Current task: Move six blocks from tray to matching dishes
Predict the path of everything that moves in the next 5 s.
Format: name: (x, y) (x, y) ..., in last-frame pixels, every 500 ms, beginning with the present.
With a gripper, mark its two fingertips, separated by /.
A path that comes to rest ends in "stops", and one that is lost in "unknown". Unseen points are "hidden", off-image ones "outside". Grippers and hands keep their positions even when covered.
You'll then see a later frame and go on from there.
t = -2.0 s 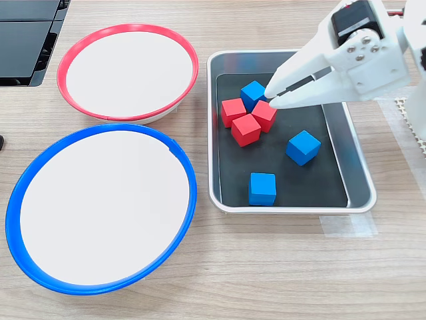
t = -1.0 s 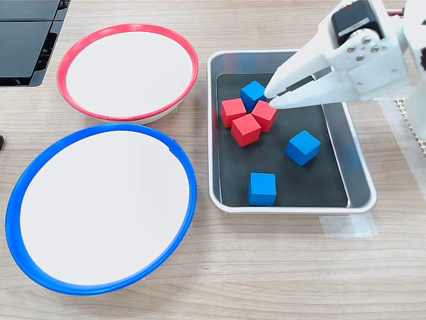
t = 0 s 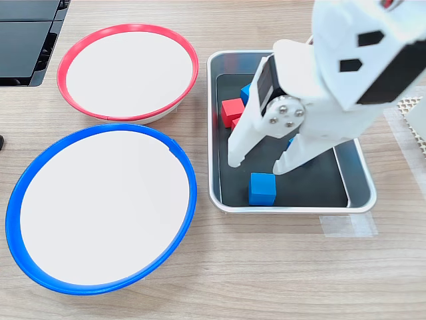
blue cube: (262, 189) (262, 189) (260, 187) (120, 171) (112, 181) (103, 190) (97, 195) (97, 195) (98, 194) (98, 191) (99, 189)
blue cube: (304, 147) (304, 147) hidden (304, 147) (304, 148) (304, 148) (261, 161) (153, 195) (122, 208) (111, 215) (100, 223)
gripper: (265, 175)/(241, 172) (272, 184)/(253, 183) (261, 190)/(260, 190) (120, 179)/(111, 177) (218, 131)/(217, 131) (304, 118)/(278, 132) (312, 138)/(311, 140) (154, 170)/(153, 170) (160, 166)/(156, 167) (281, 117)/(272, 123) (262, 137)/(246, 147)

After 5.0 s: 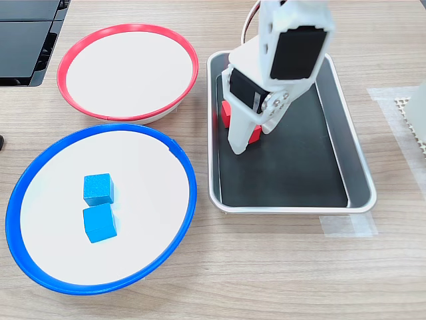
blue cube: (100, 223) (100, 223) (100, 223) (100, 223) (100, 223) (100, 223) (100, 223) (105, 222) (116, 222) (121, 221) (121, 221)
blue cube: hidden hidden (254, 96) (254, 96) (254, 96) (254, 96) (254, 90) (215, 113) (122, 190) (85, 221) (85, 221)
red cube: (246, 129) (196, 101) (145, 73) (120, 86) stops
red cube: hidden hidden (264, 114) (264, 114) (264, 114) (264, 114) (267, 117) (270, 121) stops
gripper: (262, 137)/(246, 147) (246, 128)/(244, 129) (145, 55)/(144, 55) (146, 66)/(135, 64) (264, 65)/(258, 67) (267, 82)/(245, 87) (255, 94)/(249, 96) (192, 97)/(191, 97) (145, 181)/(124, 191) (284, 86)/(276, 90) (277, 113)/(262, 123)

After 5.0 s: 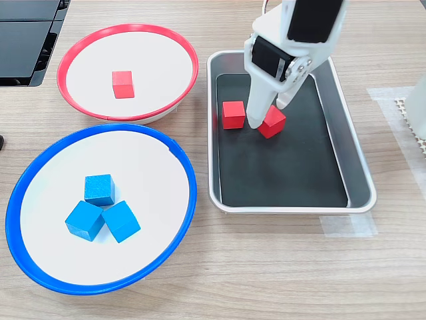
red cube: (270, 121) (252, 88) (191, 92) (129, 97) stops
red cube: (234, 115) (234, 115) (234, 115) (234, 115) (234, 115) (234, 115) (235, 112) (239, 109) (228, 105) (189, 98) (150, 91)
gripper: (277, 113)/(262, 123) (262, 92)/(261, 92) (146, 63)/(128, 60) (231, 76)/(231, 76) (247, 106)/(231, 116) (248, 118)/(234, 128) (241, 112)/(228, 120) (242, 109)/(232, 116) (246, 97)/(246, 98) (132, 53)/(111, 53) (176, 45)/(176, 45)

